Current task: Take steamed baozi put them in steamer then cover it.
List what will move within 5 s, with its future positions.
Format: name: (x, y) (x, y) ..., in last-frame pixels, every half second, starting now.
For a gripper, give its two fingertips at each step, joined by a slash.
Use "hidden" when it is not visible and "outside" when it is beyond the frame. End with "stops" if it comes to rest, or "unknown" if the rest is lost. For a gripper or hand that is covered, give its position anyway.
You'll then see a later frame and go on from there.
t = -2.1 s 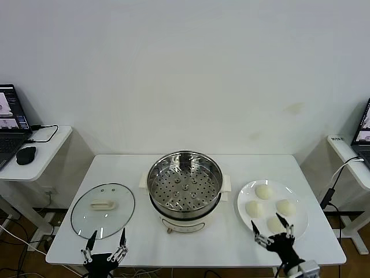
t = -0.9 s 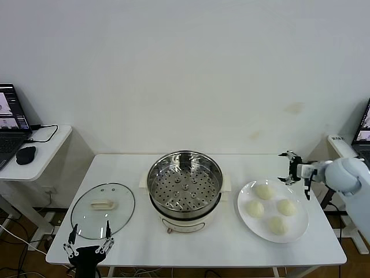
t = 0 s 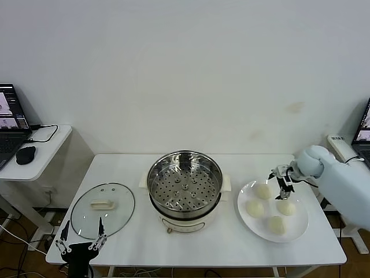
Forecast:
white baozi: (264, 192) (264, 192) (264, 191) (263, 188) (261, 178) (239, 155) (208, 153) (187, 163) (184, 168) (184, 170) (185, 173)
robot's left gripper: (68, 221)/(100, 218) (64, 220)/(97, 217) (63, 219)/(96, 216) (64, 218)/(97, 215) (63, 216)/(96, 213) (59, 216)/(93, 212) (52, 214)/(87, 210) (46, 216)/(81, 210) (48, 216)/(82, 210) (45, 214)/(80, 208) (49, 207)/(83, 203)
robot's right gripper: (270, 180)/(276, 200) (267, 183)/(272, 201) (265, 186)/(269, 201) (265, 181)/(269, 195) (266, 171)/(270, 185) (242, 142)/(248, 157) (200, 144)/(210, 158) (179, 158)/(193, 167) (180, 168)/(194, 174) (180, 161)/(199, 171) (224, 153)/(239, 172)

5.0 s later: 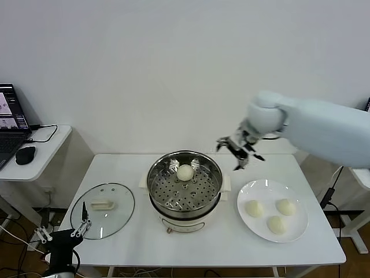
white baozi: (255, 209) (255, 209) (255, 209) (255, 209) (256, 202) (258, 195) (233, 164) (189, 162) (168, 176) (168, 181) (167, 186)
robot's left gripper: (49, 207)/(83, 203) (47, 205)/(82, 200) (43, 205)/(79, 201) (43, 205)/(78, 201) (43, 206)/(78, 201) (42, 205)/(78, 200) (44, 203)/(79, 198) (40, 202)/(76, 196) (39, 203)/(75, 197) (41, 202)/(76, 196) (43, 199)/(79, 194)
robot's right gripper: (224, 153)/(239, 172) (259, 178)/(270, 200) (262, 196)/(270, 217) (254, 197)/(260, 217) (253, 200)/(257, 215) (258, 187)/(261, 201) (234, 147)/(237, 163) (184, 155)/(186, 171) (167, 174)/(168, 189) (167, 172)/(169, 193) (198, 155)/(204, 178)

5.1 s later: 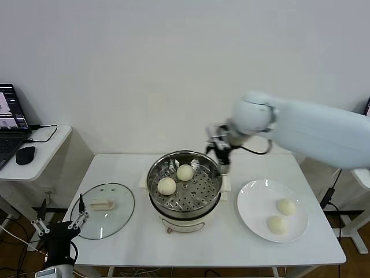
white baozi: (277, 225) (277, 225) (277, 225) (277, 225) (277, 216) (275, 203) (274, 189) (236, 157) (200, 169) (185, 189) (183, 201)
robot's left gripper: (44, 199)/(80, 195) (48, 203)/(83, 199) (47, 205)/(82, 201) (45, 206)/(80, 201) (45, 207)/(81, 202) (45, 206)/(80, 201) (44, 204)/(80, 199) (41, 204)/(78, 199) (34, 205)/(72, 199) (31, 207)/(68, 200) (31, 208)/(68, 200)
robot's right gripper: (211, 156)/(218, 179) (264, 184)/(274, 207) (286, 207)/(295, 231) (279, 216)/(288, 238) (278, 216)/(285, 236) (276, 218)/(282, 233) (276, 190)/(280, 204) (239, 143)/(243, 159) (191, 162)/(201, 174) (177, 186)/(192, 193) (177, 201)/(193, 205)

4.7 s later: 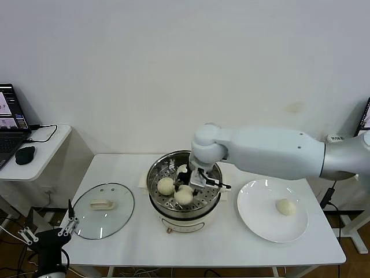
white baozi: (286, 207) (286, 207) (286, 207) (286, 207) (286, 207) (286, 207) (286, 207) (286, 206) (278, 195) (259, 174) (240, 153)
robot's left gripper: (31, 207)/(69, 200) (30, 208)/(68, 201) (32, 203)/(69, 197) (40, 200)/(76, 194) (45, 201)/(81, 196) (43, 202)/(79, 197) (43, 202)/(79, 197) (43, 203)/(79, 198) (43, 204)/(79, 199) (45, 200)/(81, 196) (43, 199)/(79, 193)
robot's right gripper: (178, 192)/(193, 198) (174, 202)/(195, 206) (182, 174)/(204, 184) (243, 158)/(258, 177) (284, 181)/(294, 202) (294, 197)/(302, 219) (290, 197)/(296, 218) (285, 199)/(290, 217) (286, 196)/(289, 210) (283, 174)/(286, 188) (243, 146)/(246, 161)

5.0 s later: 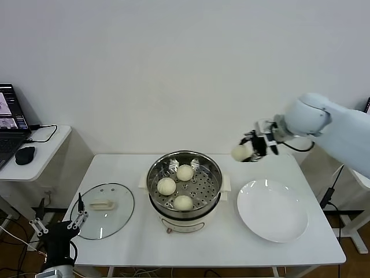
white baozi: (240, 153) (212, 167) (206, 177) (205, 185) stops
robot's left gripper: (43, 199)/(79, 193) (40, 199)/(76, 194) (40, 200)/(76, 194) (40, 200)/(76, 195) (41, 200)/(77, 194) (45, 199)/(80, 193) (51, 198)/(85, 194) (66, 195)/(92, 203) (87, 205)/(94, 218) (94, 196)/(97, 210) (95, 190)/(97, 203)
robot's right gripper: (243, 146)/(246, 161) (210, 158)/(212, 174) (207, 175)/(208, 190) (208, 178)/(208, 193) (205, 166)/(204, 188) (213, 151)/(206, 174) (230, 129)/(210, 146) (294, 170)/(269, 174) (315, 196)/(288, 196) (320, 206)/(292, 205) (322, 212)/(294, 210)

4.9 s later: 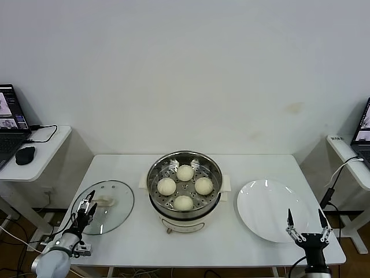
glass lid with cream handle: (102, 207) (103, 205) (104, 204) (104, 203) (104, 203) (104, 203) (100, 199) (88, 194) (99, 185) (118, 176) (146, 177)
robot's left gripper: (96, 191)/(97, 205) (94, 186)/(96, 200) (99, 182)/(101, 196) (101, 181)/(102, 195) (101, 180)/(103, 194) (103, 177)/(105, 189) (103, 181)/(104, 185) (92, 178)/(92, 179) (74, 163)/(75, 164) (112, 152)/(113, 154) (151, 152)/(152, 154)
robot's right gripper: (322, 211)/(294, 209) (321, 212)/(293, 211) (318, 213)/(290, 212) (317, 214)/(289, 213) (316, 215)/(288, 214) (315, 215)/(287, 214) (314, 214)/(286, 214) (311, 212)/(284, 212) (305, 210)/(278, 211) (299, 209)/(272, 209) (298, 208)/(271, 207)

